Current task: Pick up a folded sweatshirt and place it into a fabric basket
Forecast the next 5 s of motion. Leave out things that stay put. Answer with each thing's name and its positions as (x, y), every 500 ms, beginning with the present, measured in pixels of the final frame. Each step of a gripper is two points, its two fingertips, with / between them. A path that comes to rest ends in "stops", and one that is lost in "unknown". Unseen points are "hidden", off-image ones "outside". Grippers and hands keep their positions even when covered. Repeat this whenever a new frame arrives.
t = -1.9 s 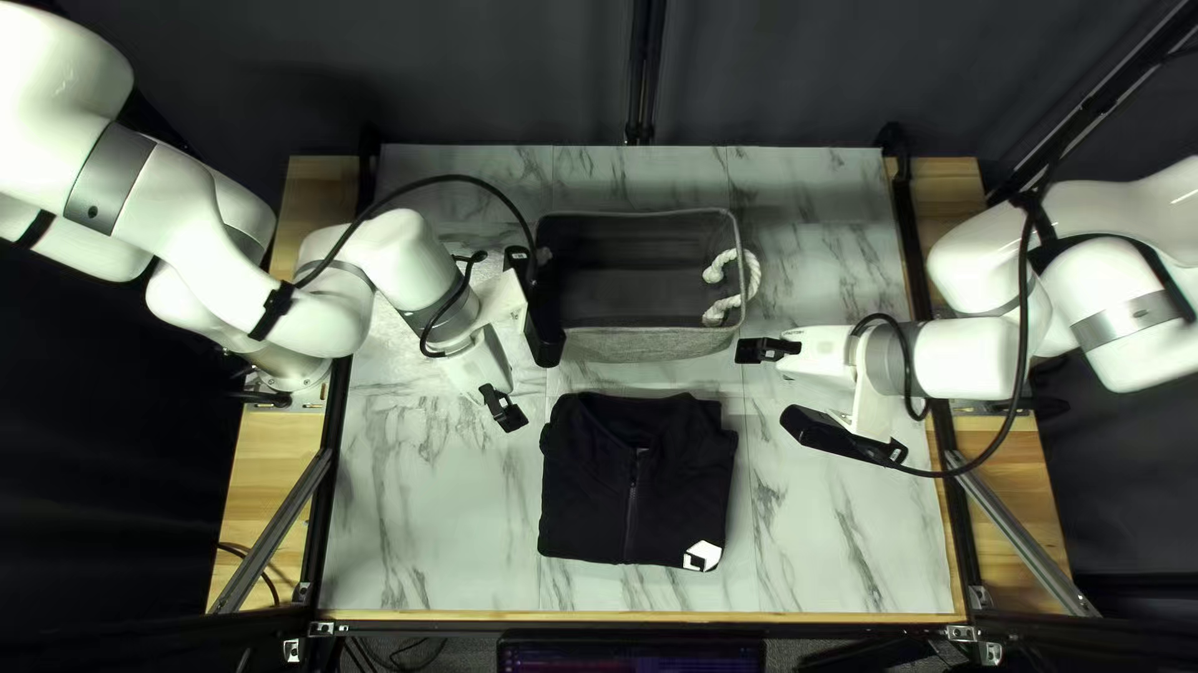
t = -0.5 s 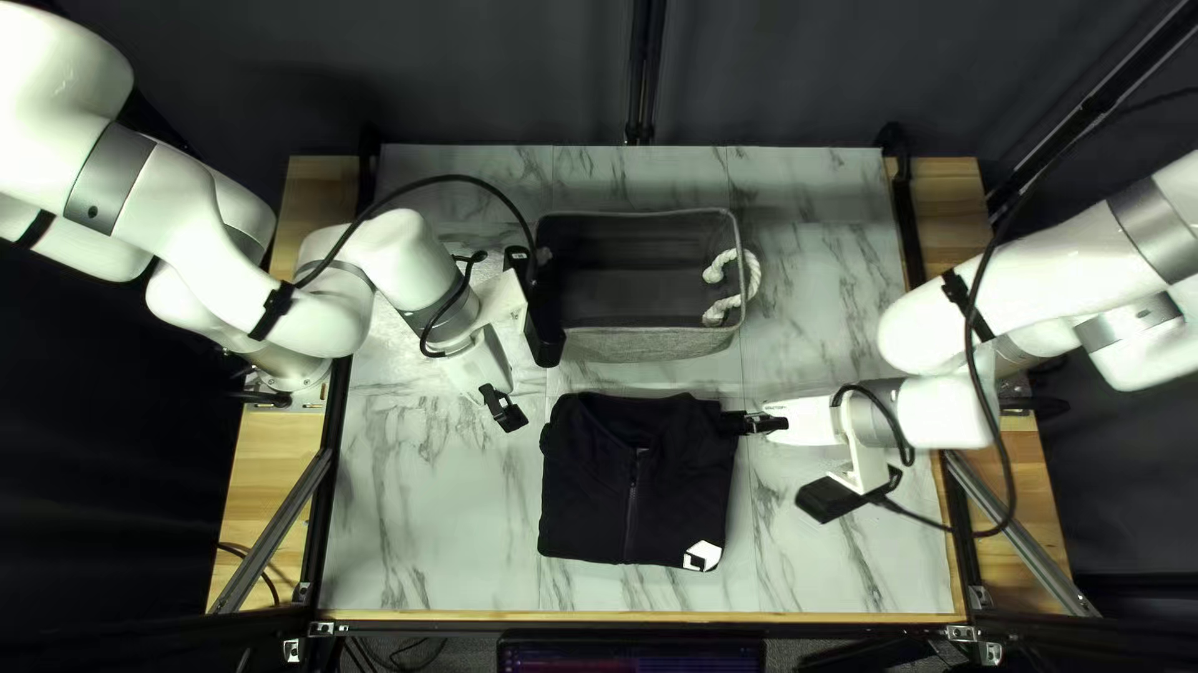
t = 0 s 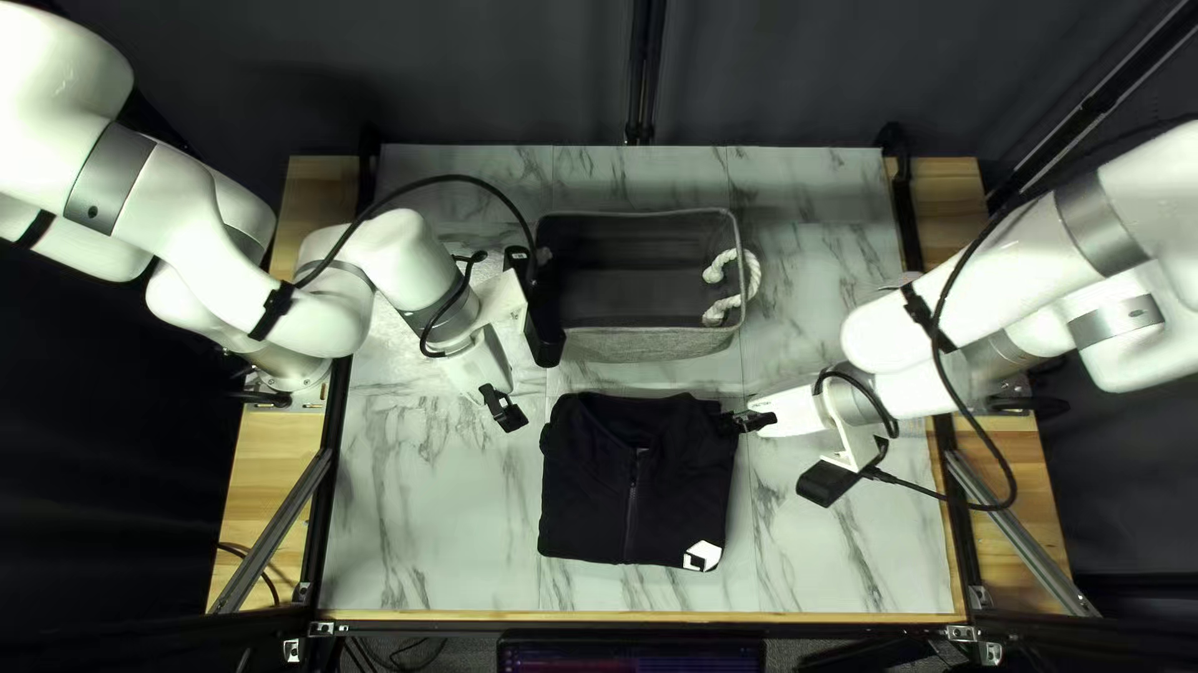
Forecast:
left gripper: (517, 426)/(511, 419) (517, 426)/(511, 419) (517, 426)/(511, 419) (517, 426)/(511, 419) (517, 426)/(511, 419) (517, 426)/(511, 419) (517, 426)/(511, 419) (537, 436)/(531, 427) (561, 447)/(554, 437) (579, 460)/(572, 448) (589, 468)/(583, 458)
right gripper: (711, 424)/(721, 426) (687, 421)/(698, 424) (680, 419)/(692, 424) (677, 417)/(688, 423) (678, 419)/(688, 424) (688, 424)/(695, 428) (697, 428)/(702, 432) (701, 437)/(705, 440) stops

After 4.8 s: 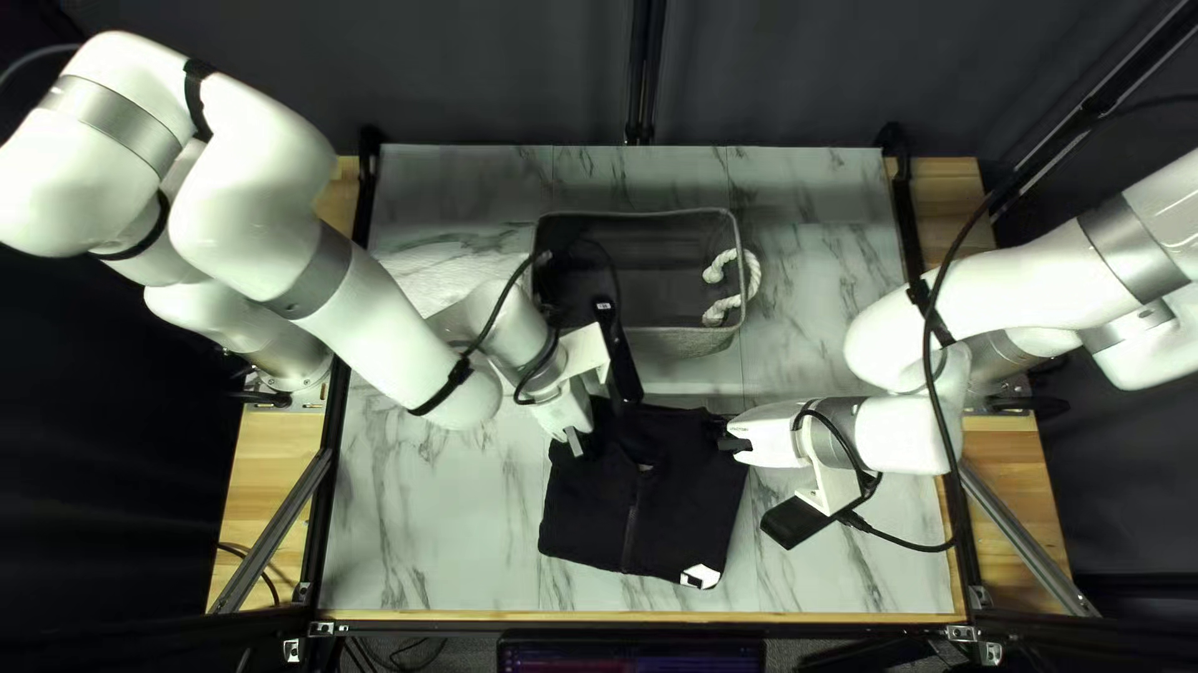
black folded sweatshirt: (642, 490) (642, 491) (645, 461) (646, 415) (647, 346) (647, 277) (645, 229) (642, 235) (634, 273) (620, 305) (623, 326)
gray fabric basket: (636, 284) (636, 284) (636, 284) (636, 284) (636, 284) (636, 284) (636, 284) (636, 284) (633, 298) (622, 316) (623, 335)
left gripper: (588, 469)/(580, 456) (589, 467)/(585, 461) (578, 447)/(574, 441) (570, 401)/(567, 395) (569, 321)/(566, 317) (568, 242)/(566, 238) (568, 190)/(567, 188) (569, 204)/(567, 201) (563, 256)/(561, 252) (549, 271)/(547, 267) (566, 297)/(564, 294)
right gripper: (696, 445)/(700, 447) (697, 444)/(700, 446) (704, 419)/(707, 422) (708, 370)/(712, 374) (709, 290)/(712, 293) (711, 209)/(713, 213) (702, 154)/(704, 158) (692, 157)/(694, 161) (680, 217)/(682, 220) (670, 257)/(672, 261) (668, 281)/(670, 285)

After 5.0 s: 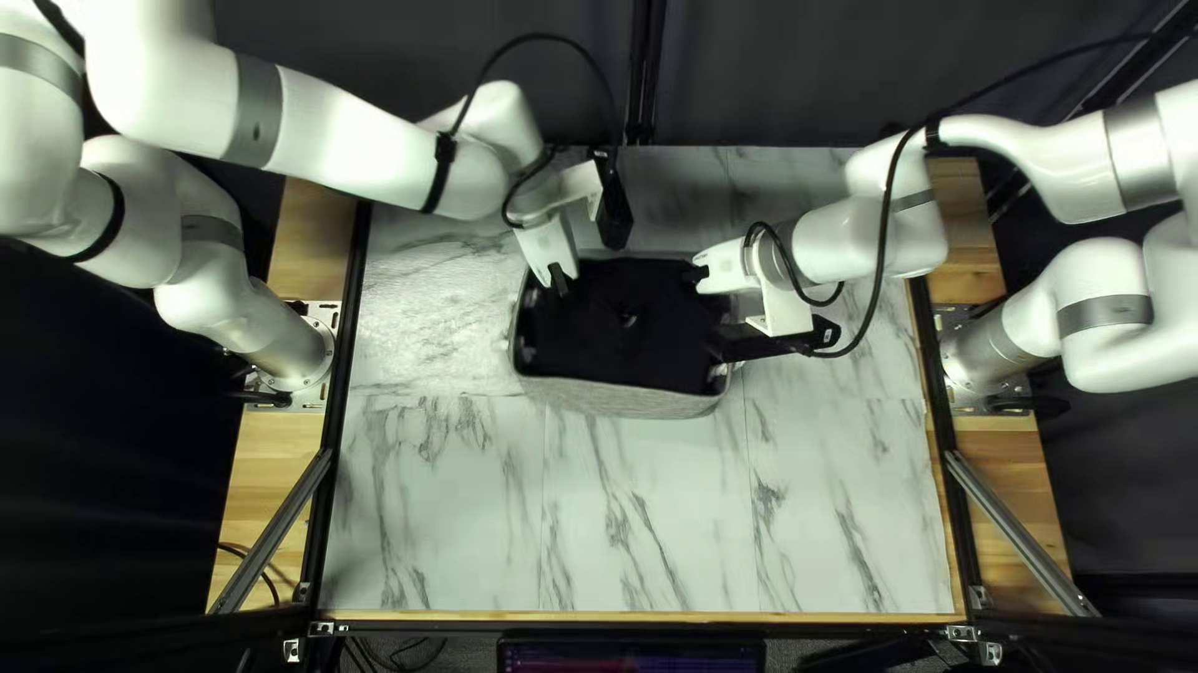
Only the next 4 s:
left gripper: (565, 297)/(563, 293) (570, 299)/(567, 295) (559, 285)/(554, 279) (536, 290)/(539, 282) (470, 366)/(497, 365) (420, 442)/(453, 449) (414, 466)/(447, 469) stops
right gripper: (668, 280)/(670, 284) (663, 285)/(669, 289) (679, 262)/(683, 270) (700, 228)/(701, 240) (730, 172)/(729, 188) (754, 135)/(751, 154) (766, 123)/(760, 144) stops

